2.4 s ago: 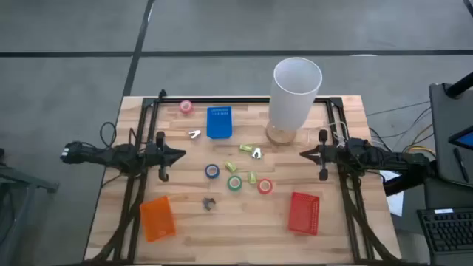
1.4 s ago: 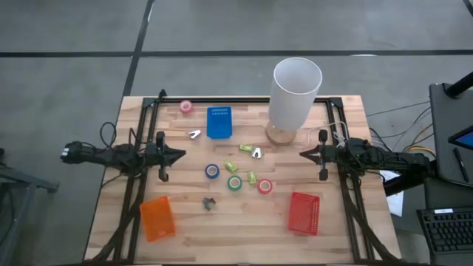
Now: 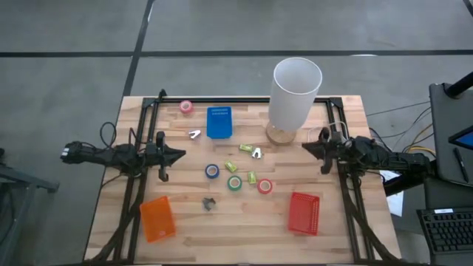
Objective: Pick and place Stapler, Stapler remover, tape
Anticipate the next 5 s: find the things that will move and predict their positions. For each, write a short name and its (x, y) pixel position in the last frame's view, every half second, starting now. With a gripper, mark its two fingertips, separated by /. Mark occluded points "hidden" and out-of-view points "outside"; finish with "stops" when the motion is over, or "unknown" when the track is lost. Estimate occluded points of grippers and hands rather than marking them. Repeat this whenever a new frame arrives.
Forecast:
red tape roll: (265, 186) (265, 186) (265, 186) (265, 186) hidden hidden hidden hidden (291, 206) (295, 205) (299, 204)
robot's right gripper: (301, 145)/(301, 145) (290, 148)/(290, 148) (266, 171)/(266, 171) (266, 181)/(269, 176) (266, 182)/(269, 174) (265, 184)/(269, 176) (267, 182)/(268, 180) (276, 192)/(277, 191) (298, 205)/(299, 203) (305, 204)/(307, 202) (305, 202)/(306, 200)

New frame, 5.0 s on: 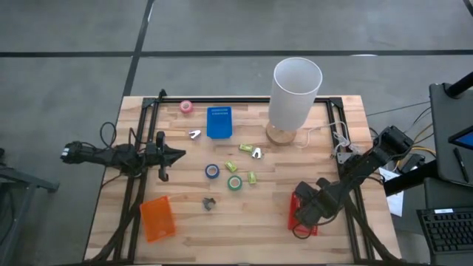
robot's right gripper: (305, 202)/(306, 200) (304, 202)/(305, 199) (301, 205)/(305, 199) (276, 200)/(278, 194) (248, 189)/(249, 180) (235, 187)/(236, 177) (234, 192)/(234, 184) (236, 190)/(236, 188) (250, 190)/(250, 188) (274, 201)/(275, 199) (296, 209)/(297, 207)

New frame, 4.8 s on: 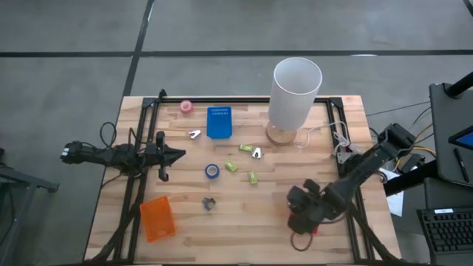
robot's right gripper: (290, 208)/(291, 205) (297, 209)/(298, 207) (297, 208)/(298, 206) (296, 208)/(297, 206) (296, 211)/(299, 206) (297, 206)/(300, 201) (287, 197)/(290, 192) (279, 196)/(282, 190) (272, 183)/(276, 179) (265, 174)/(268, 170) (250, 175)/(251, 171)

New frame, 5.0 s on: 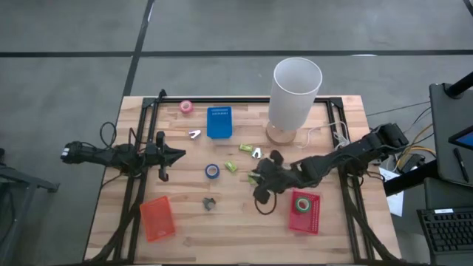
robot's right gripper: (250, 175)/(251, 171) (233, 175)/(234, 168) (217, 178)/(216, 169) (214, 180)/(213, 172) (216, 177)/(216, 176) (238, 180)/(238, 179) (273, 201)/(274, 200) (295, 226)/(295, 225) (294, 226)/(295, 225) (295, 222)/(296, 221) (293, 223)/(296, 219)

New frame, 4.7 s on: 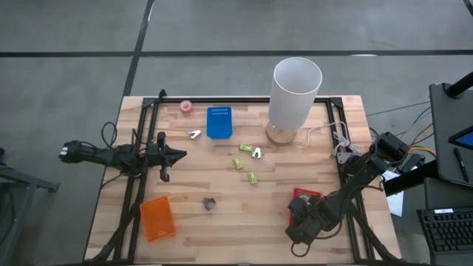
robot's left gripper: (187, 154)/(187, 155) (187, 154)/(187, 155) (187, 154)/(187, 155) (184, 148)/(184, 149) (171, 125)/(171, 126) (184, 130)/(184, 130) (180, 110)/(184, 112) (179, 102)/(189, 107) (180, 100)/(189, 104) (187, 103)/(195, 107) (187, 107)/(195, 111)
robot's right gripper: (295, 222)/(296, 220) (292, 225)/(297, 218) (285, 209)/(288, 200) (277, 199)/(280, 188) (272, 197)/(275, 187) (265, 187)/(269, 177) (265, 191)/(269, 180) stops

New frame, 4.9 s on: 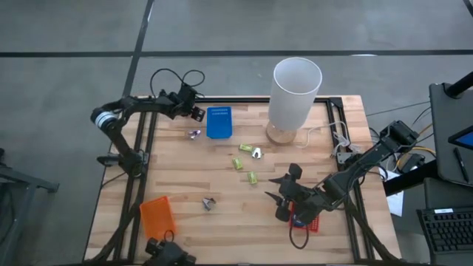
pink tape roll: hidden hidden hidden (217, 132) (228, 160) (243, 178) (251, 183) (253, 183) (269, 188) (287, 192) hidden
robot's left gripper: (187, 107)/(195, 111) (190, 108)/(192, 109) (199, 104)/(201, 105) (217, 128)/(216, 129) (226, 164)/(224, 167) (247, 184)/(245, 187) (249, 185)/(247, 188) (251, 186)/(249, 189) stops
robot's right gripper: (266, 192)/(269, 181) (266, 191)/(269, 181) (266, 191)/(269, 181) (264, 191)/(268, 181) (257, 187)/(261, 175) (257, 186)/(261, 174) (255, 183)/(259, 172) (254, 178)/(255, 174) (265, 180)/(266, 178) (299, 197)/(300, 196) (305, 220)/(306, 219)

